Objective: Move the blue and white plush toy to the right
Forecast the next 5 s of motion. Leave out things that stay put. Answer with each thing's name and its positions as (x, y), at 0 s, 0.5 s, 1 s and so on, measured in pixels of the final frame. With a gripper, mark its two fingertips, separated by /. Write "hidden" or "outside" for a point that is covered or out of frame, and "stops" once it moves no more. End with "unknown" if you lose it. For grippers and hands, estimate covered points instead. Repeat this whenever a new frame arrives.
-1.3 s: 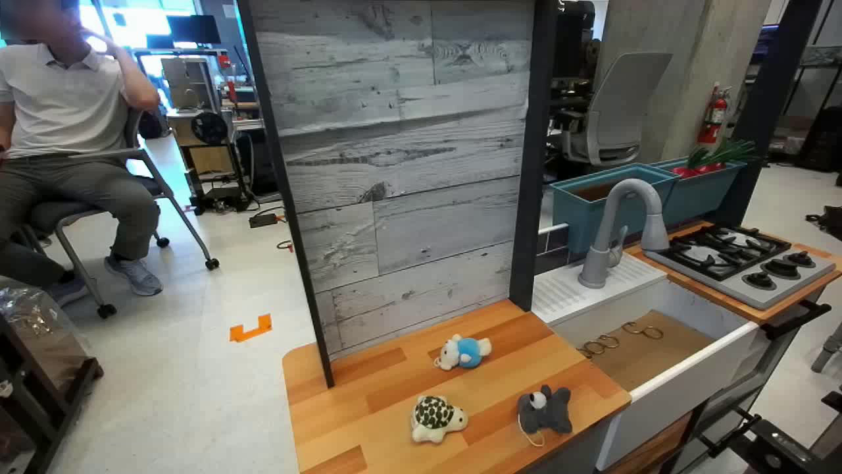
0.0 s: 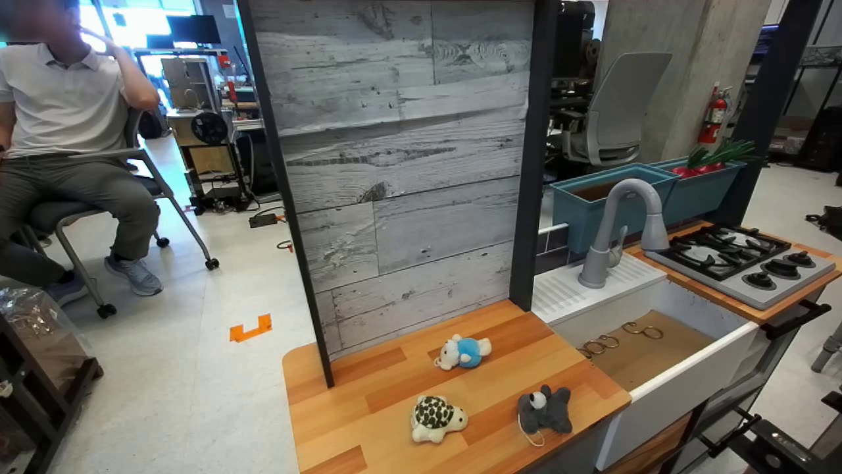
blue and white plush toy: (463, 352) (463, 352) (463, 352) (463, 352) (463, 352) (463, 352) (463, 352) (463, 342) (472, 328) (507, 313) (541, 330)
gripper: outside (803, 127)/(763, 169) (670, 250)/(635, 288) (576, 287)/(545, 326) (528, 311)/(504, 352) (500, 336)/(482, 381) (474, 343)/(460, 387) (463, 347)/(457, 364) (467, 343)/(466, 347) (506, 317)/(505, 321) (544, 333)/(543, 337)

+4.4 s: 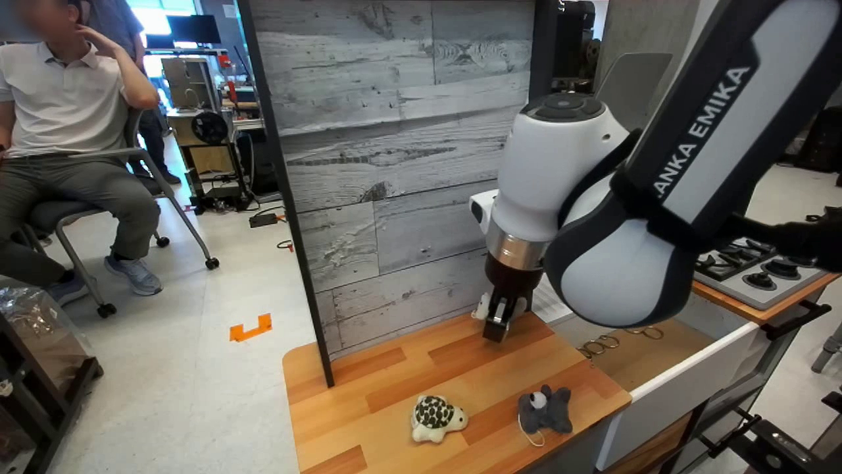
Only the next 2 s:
blue and white plush toy: (500, 309) (534, 326) (565, 342) (569, 353) (566, 366)
gripper: (497, 320)/(496, 324) (538, 325)/(537, 330) (570, 353)/(569, 358) (571, 352)/(566, 378) (567, 329)/(555, 379)

